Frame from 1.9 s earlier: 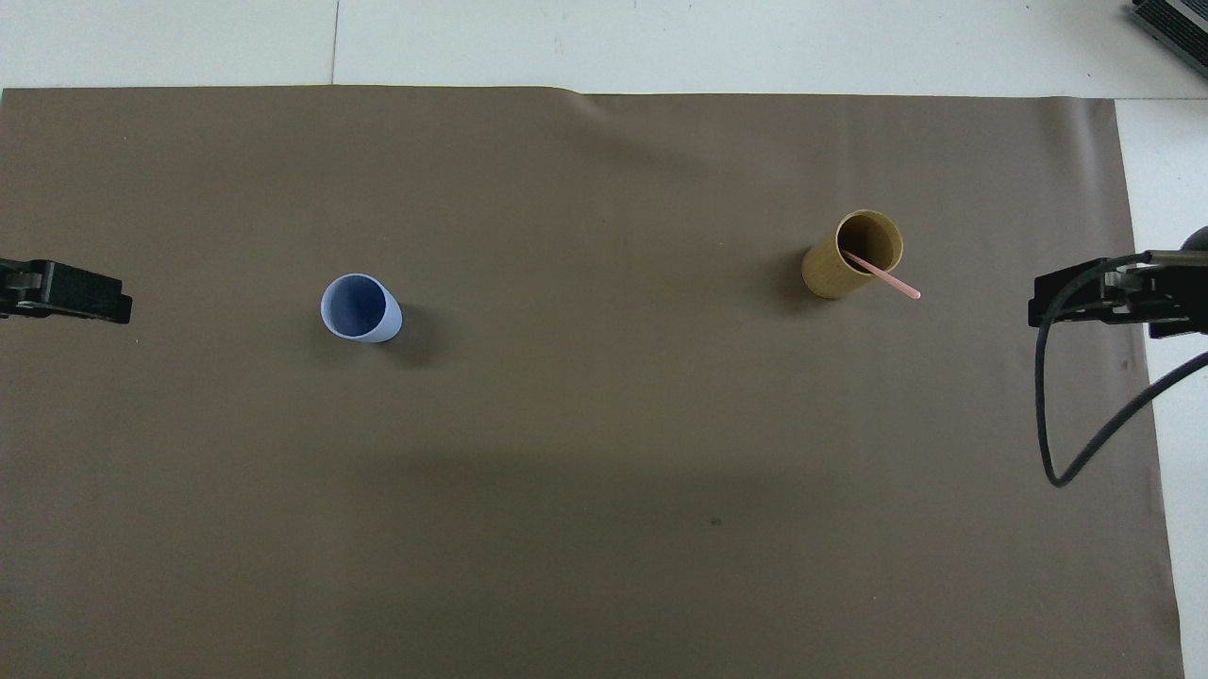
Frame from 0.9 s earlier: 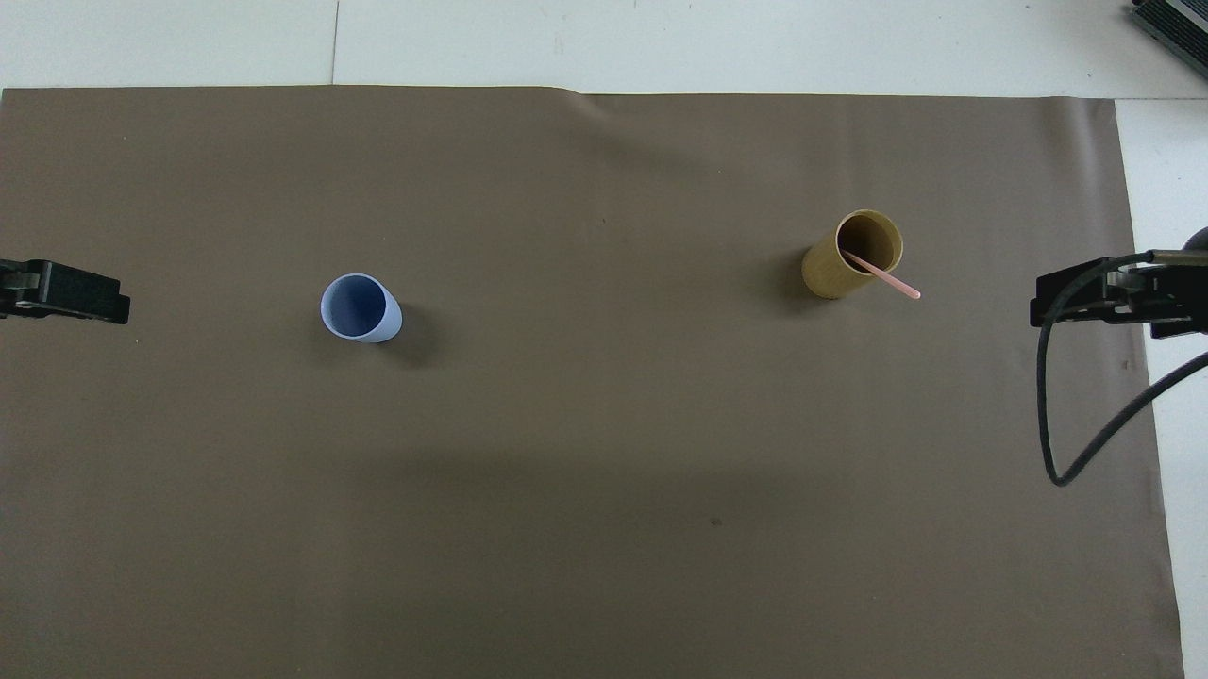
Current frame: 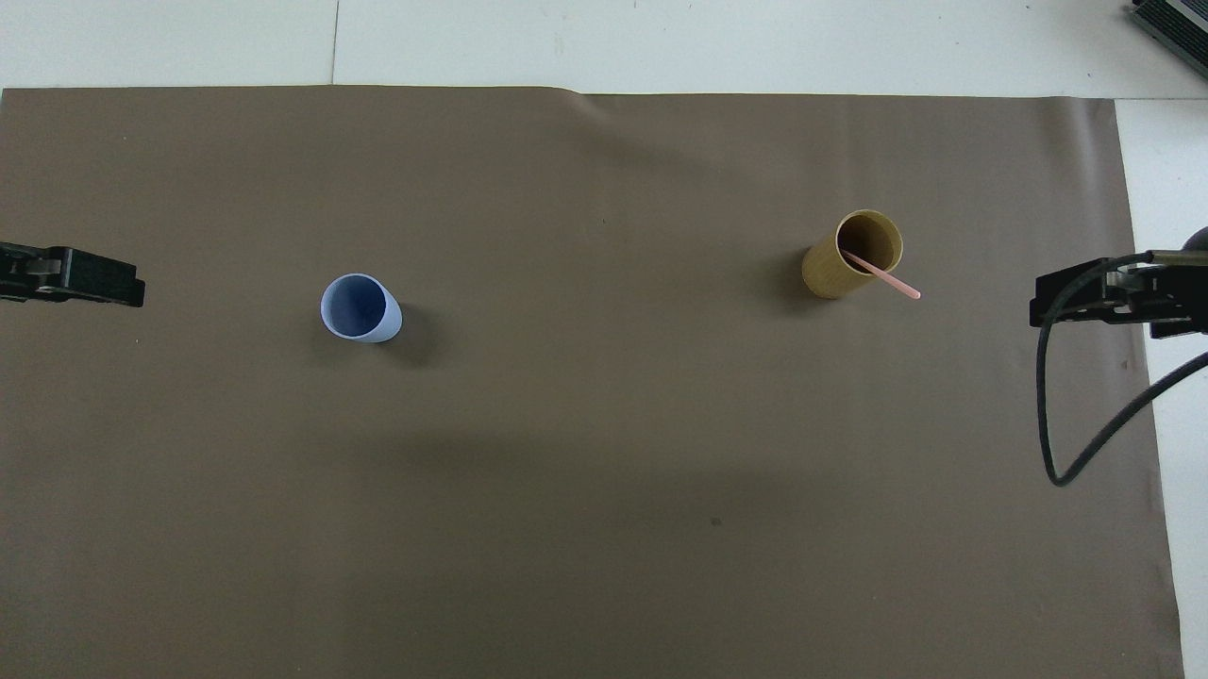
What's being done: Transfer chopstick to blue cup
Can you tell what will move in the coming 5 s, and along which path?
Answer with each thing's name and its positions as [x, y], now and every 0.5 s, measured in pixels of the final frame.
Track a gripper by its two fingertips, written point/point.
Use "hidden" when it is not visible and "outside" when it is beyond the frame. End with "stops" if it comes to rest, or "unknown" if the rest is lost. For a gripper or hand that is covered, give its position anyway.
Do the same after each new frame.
blue cup: [360, 309] [360, 309] [360, 309] [360, 309] [362, 306] [371, 281] [407, 273] [517, 301] [619, 333] [626, 328] [630, 324]
robot's left gripper: [182, 251]/[83, 255] [280, 277]/[199, 285] [352, 288]/[280, 298] [352, 295]/[282, 306] [345, 301]/[307, 308] [321, 282]/[318, 283] [405, 276]/[401, 277] [539, 312]/[535, 312] [596, 328]/[593, 328] [614, 315]/[593, 315] [559, 264]/[480, 272]
robot's right gripper: [1164, 325]/[1049, 312] [1167, 325]/[1052, 312] [1166, 325]/[1052, 312] [1167, 325]/[1052, 312] [1167, 325]/[1052, 312] [1167, 325]/[1052, 312] [1167, 325]/[1053, 311] [1165, 325]/[1051, 312] [1153, 317]/[1042, 304] [1134, 306]/[1024, 295] [1134, 296]/[1023, 285]

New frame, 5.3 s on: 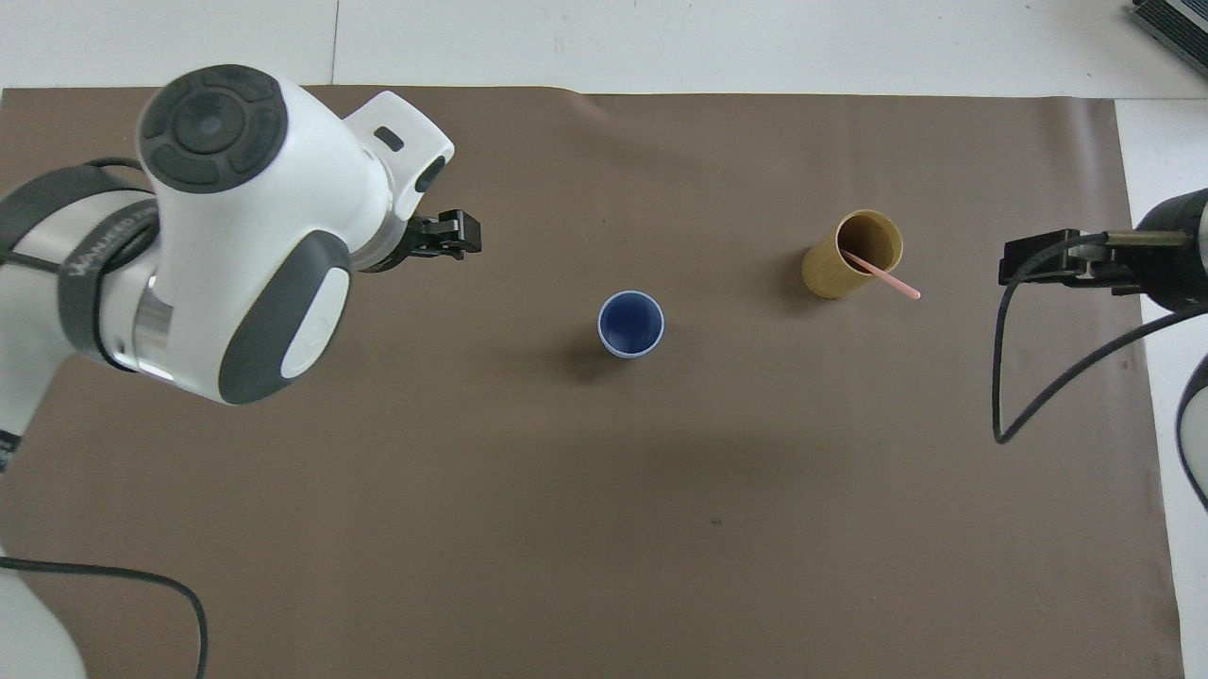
pink chopstick: [874, 270] [874, 270] [874, 270] [874, 270] [879, 269] [896, 277] [845, 302] [761, 327] [693, 331] [664, 314] [653, 303]
robot's left gripper: [419, 244]/[332, 252] [210, 280]/[114, 277] [110, 324]/outside [92, 337]/outside [80, 339]/outside [75, 346]/outside stops
robot's right gripper: [1113, 281]/[1007, 272] [1002, 280]/[915, 286] [933, 277]/[871, 288] [901, 288]/[888, 292] [914, 280]/[907, 282] [954, 307]/[945, 308] [861, 323]/[853, 320] [752, 355]/[745, 349] [703, 344]/[697, 338] [662, 323]/[657, 316] [652, 306]/[647, 299]

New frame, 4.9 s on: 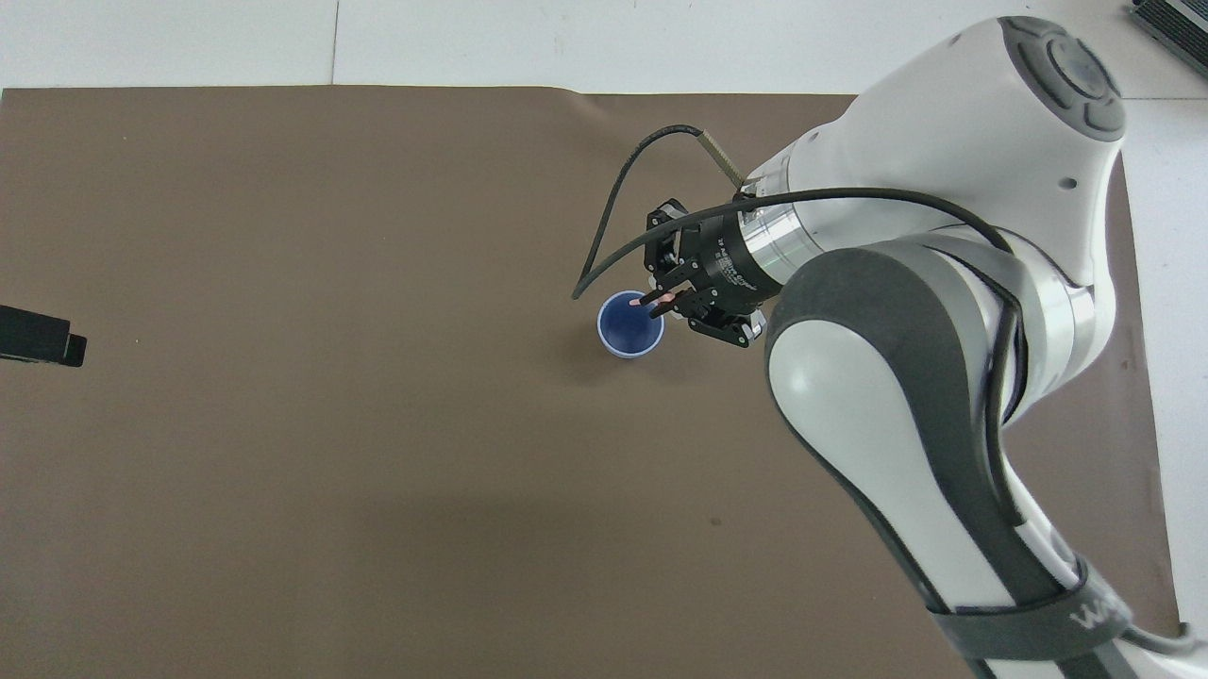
pink chopstick: [653, 300] [649, 320] [645, 323] [634, 332] [635, 335] [636, 349] [636, 358] stops
robot's right gripper: [654, 305]/[649, 298] [648, 324]/[643, 318] [643, 326]/[638, 320] [630, 337]/[625, 331] [631, 334]/[621, 320] [677, 337]/[618, 275] [792, 289]/[710, 243] [954, 270]/[853, 252] [1065, 305]/[953, 288] [1088, 327]/[973, 316] [1086, 328]/[973, 317]

